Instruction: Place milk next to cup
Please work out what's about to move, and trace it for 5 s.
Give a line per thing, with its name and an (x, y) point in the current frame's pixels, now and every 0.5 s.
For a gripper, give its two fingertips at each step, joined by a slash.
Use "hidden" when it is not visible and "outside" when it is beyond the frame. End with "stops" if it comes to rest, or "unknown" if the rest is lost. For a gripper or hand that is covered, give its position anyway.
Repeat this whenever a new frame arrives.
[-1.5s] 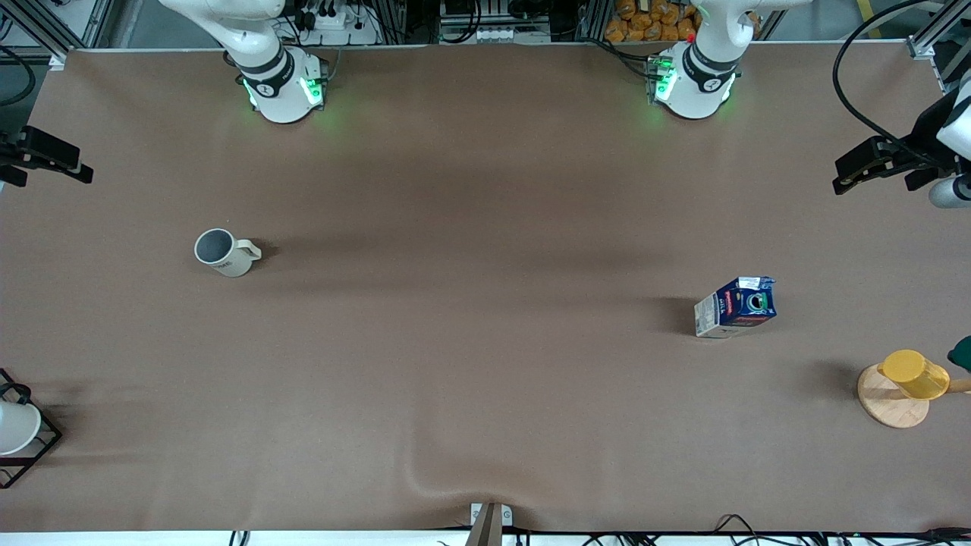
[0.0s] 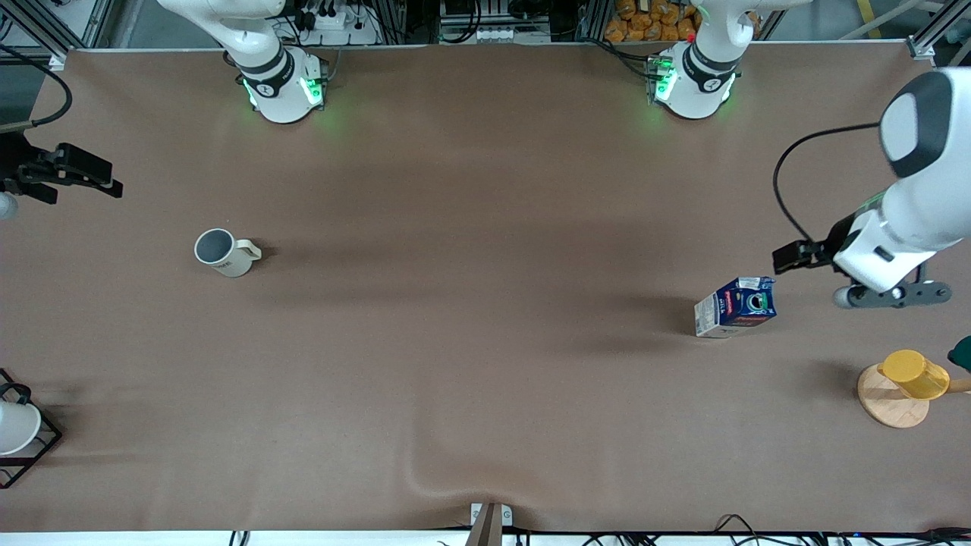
blue and white milk carton: (736, 306) (736, 306) (736, 306) (736, 306) (733, 308) (725, 310) (649, 301) (565, 270) (518, 245) (522, 228) (551, 216)
light grey cup with handle: (226, 252) (226, 252) (226, 252) (226, 252) (226, 252) (226, 252) (226, 252) (226, 256) (241, 256) (322, 253) (425, 256)
robot's left gripper: (779, 269)/(833, 266) (749, 297)/(797, 295) (733, 300)/(779, 299) (730, 298)/(775, 296) (735, 301)/(763, 300) (736, 302)/(759, 302) (654, 291)/(678, 290) (549, 248)/(573, 246) (502, 219)/(526, 219) (512, 217)/(537, 217) (535, 192)/(561, 192)
robot's right gripper: (59, 198)/(120, 191) (59, 198)/(119, 192) (59, 199)/(119, 193) (74, 211)/(133, 205) (182, 246)/(229, 239) (208, 237)/(248, 236) (203, 248)/(236, 251) (226, 254)/(238, 255) (243, 253)/(246, 253) (311, 249)/(313, 249) (442, 243)/(444, 244)

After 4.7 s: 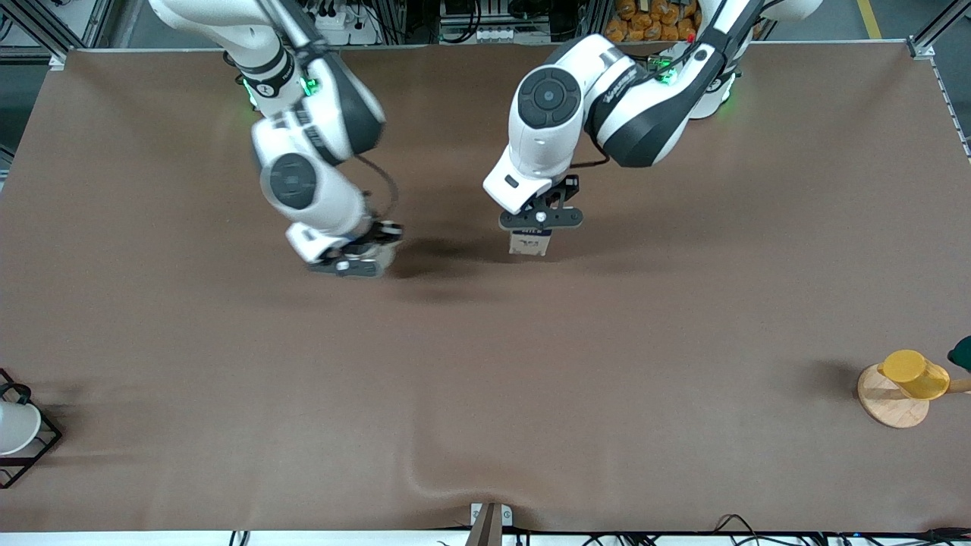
blue and white milk carton: (531, 221) (565, 212) (573, 209) (558, 203) (507, 193) (481, 192) (477, 198) stops
light grey cup with handle: (373, 252) (462, 259) stops
robot's left gripper: (520, 203)/(545, 203) (556, 195)/(583, 195) (582, 196)/(610, 197) (548, 182)/(577, 185) (489, 171)/(515, 173) (462, 177)/(487, 177) (463, 187)/(487, 185) (452, 191)/(492, 189) (457, 193)/(505, 188) (620, 235)/(673, 218) (737, 250)/(793, 233)
robot's right gripper: (380, 240)/(382, 241) (473, 254)/(474, 255) (474, 258)/(486, 262) (402, 235)/(446, 249) (187, 241)/(241, 244) (94, 220)/(153, 219) (67, 218)/(125, 215) (63, 211)/(122, 208) (37, 201)/(100, 199) stops

